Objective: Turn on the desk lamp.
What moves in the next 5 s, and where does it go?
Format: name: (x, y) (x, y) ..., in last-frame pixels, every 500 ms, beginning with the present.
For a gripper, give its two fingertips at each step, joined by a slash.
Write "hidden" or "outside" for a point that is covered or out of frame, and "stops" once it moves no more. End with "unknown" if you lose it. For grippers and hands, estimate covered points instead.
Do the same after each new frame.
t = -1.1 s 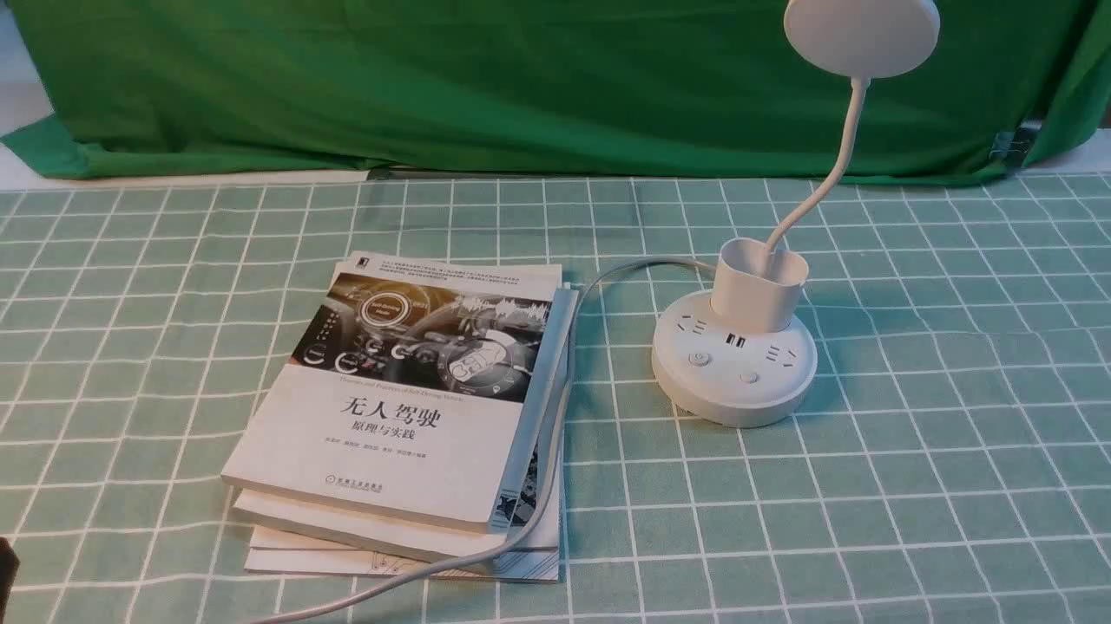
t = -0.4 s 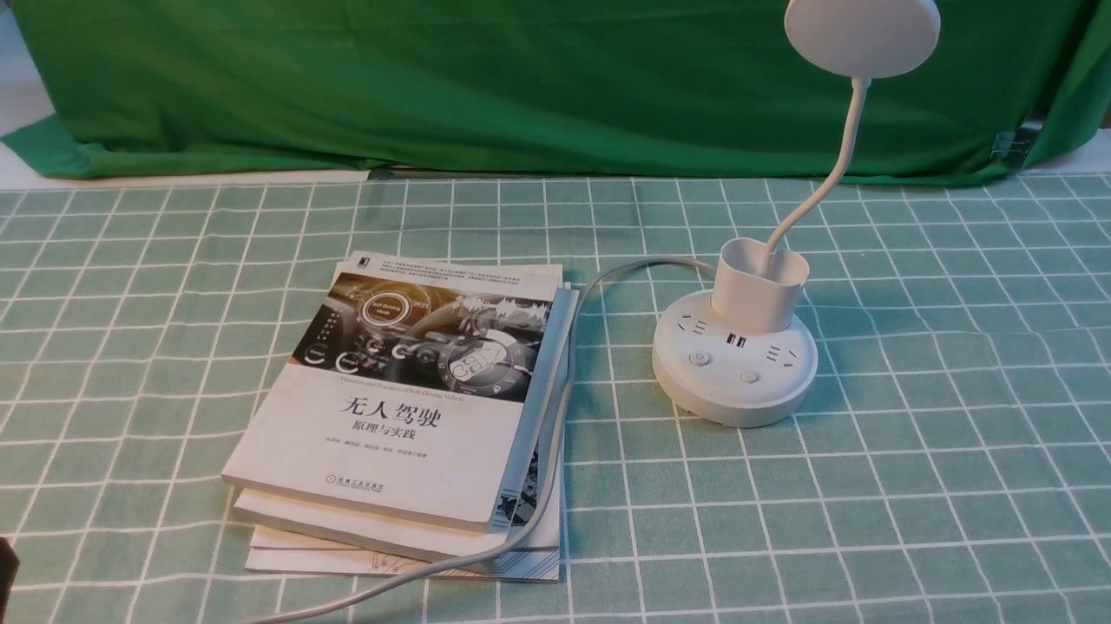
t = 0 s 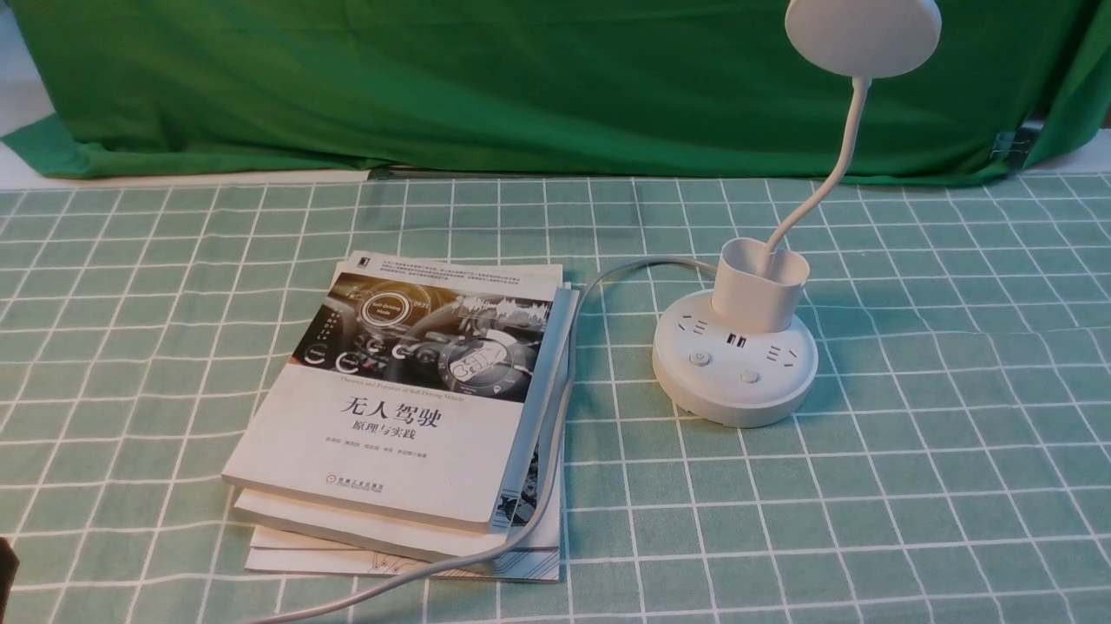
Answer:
robot's right gripper: outside outside outside (963, 384)/(966, 382) (797, 368)/(800, 366) (755, 370)/(758, 368) (747, 368)/(750, 366) (745, 361)/(748, 360) (752, 361)/(755, 360) (745, 365)/(748, 363) (807, 310)/(812, 308)

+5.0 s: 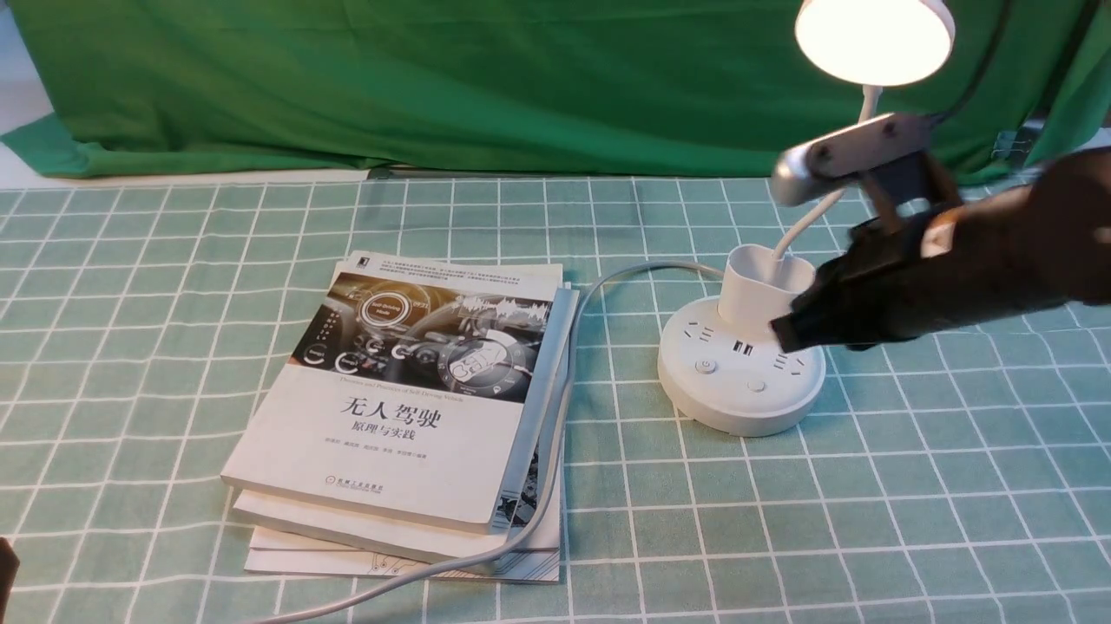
robot's right gripper: (807, 310)/(812, 308) (1064, 363)/(1072, 360) outside outside outside outside stops

